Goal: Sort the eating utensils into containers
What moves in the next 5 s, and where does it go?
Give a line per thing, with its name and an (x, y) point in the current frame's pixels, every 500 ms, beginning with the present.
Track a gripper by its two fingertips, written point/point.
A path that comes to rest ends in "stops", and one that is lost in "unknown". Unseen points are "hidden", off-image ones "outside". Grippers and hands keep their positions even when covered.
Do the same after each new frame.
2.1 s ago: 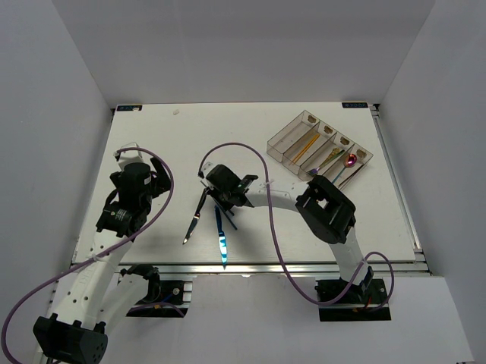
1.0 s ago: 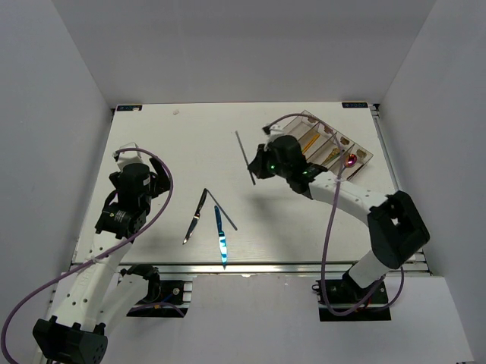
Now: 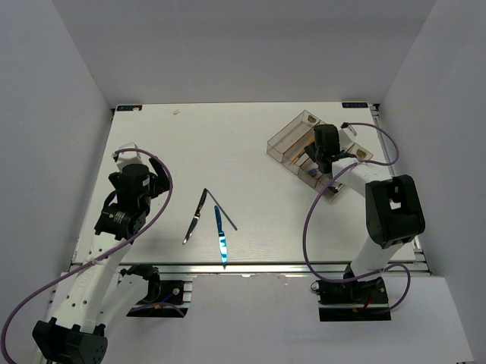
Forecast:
dark blue chopstick: (222, 210) (222, 210) (222, 210) (222, 210) (222, 210) (245, 184) (283, 147) (312, 138) (309, 147) (310, 155) (310, 155)
robot's right gripper: (310, 146)/(312, 148) (283, 135)/(296, 142) (223, 190)/(231, 184) (225, 215)/(230, 211) (228, 219)/(231, 216) (238, 210)/(238, 210) (285, 159)/(285, 159) (309, 142)/(309, 142) (303, 136)/(310, 144) (245, 140)/(267, 141) (215, 205)/(238, 198)

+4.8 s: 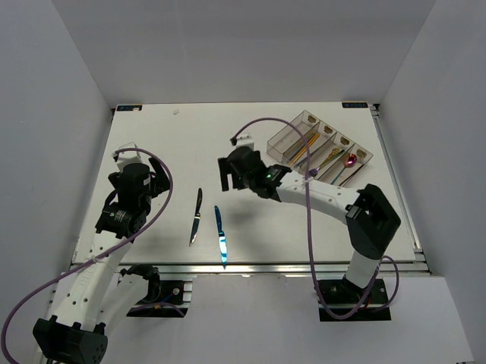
shiny blue knife: (221, 237) (221, 237) (221, 237) (221, 237) (223, 236) (225, 235) (233, 233) (240, 228) (247, 214) (266, 170) (292, 128)
robot's right gripper: (223, 181)/(246, 175) (214, 217)/(231, 211) (216, 217)/(224, 215) (216, 220)/(222, 218) (219, 219)/(224, 217) (221, 218)/(222, 218) (228, 217)/(231, 216) (238, 212)/(240, 211) (241, 201)/(244, 201) (265, 152)/(268, 152) (301, 113)/(303, 114)

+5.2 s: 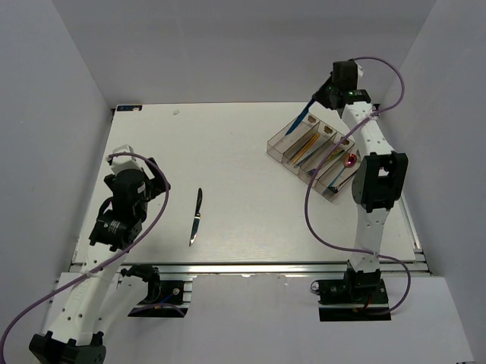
shiny blue knife: (305, 111) (296, 127) (293, 142) stops
shiny black knife: (197, 217) (197, 217) (197, 217) (197, 217) (197, 217) (197, 217) (197, 217) (196, 215) (200, 212) (205, 215) (209, 216)
robot's left gripper: (135, 183)/(161, 173) (136, 183)/(162, 173) (137, 184)/(163, 174) (156, 191)/(181, 185) (185, 194)/(207, 193) (187, 205)/(204, 206) (190, 204)/(202, 204) (193, 202)/(200, 202) (199, 201)/(203, 201) (204, 205)/(208, 204) (209, 204)/(213, 204)
robot's right gripper: (314, 97)/(316, 98) (305, 114)/(307, 116) (301, 114)/(309, 122) (283, 99)/(305, 106) (278, 174)/(297, 178) (273, 168)/(291, 169) (271, 171)/(288, 172) (271, 170)/(288, 170) (269, 170)/(285, 169) (262, 176)/(275, 177) (245, 184)/(256, 191)

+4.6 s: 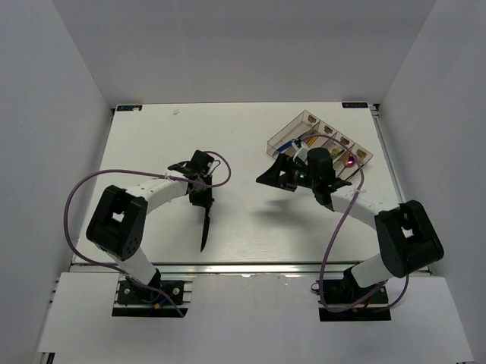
shiny black knife: (207, 217) (210, 216) (214, 216) (216, 215) (217, 215) (217, 212) (221, 206) (250, 168) (288, 131) (298, 132) (295, 139)
robot's left gripper: (206, 205)/(210, 205) (210, 202)/(214, 202) (215, 203)/(219, 203) (217, 202)/(221, 201) (218, 201)/(222, 201) (218, 198)/(222, 198) (205, 189)/(228, 189) (180, 189)/(206, 189) (177, 199)/(202, 200) stops
robot's right gripper: (257, 179)/(269, 182) (238, 184)/(249, 190) (224, 179)/(234, 186) (217, 182)/(226, 187) (216, 187)/(222, 190) (217, 190)/(217, 190) (220, 186)/(220, 186) (262, 144)/(262, 144) (308, 96)/(308, 96) (313, 117)/(313, 117) (310, 112)/(317, 119)

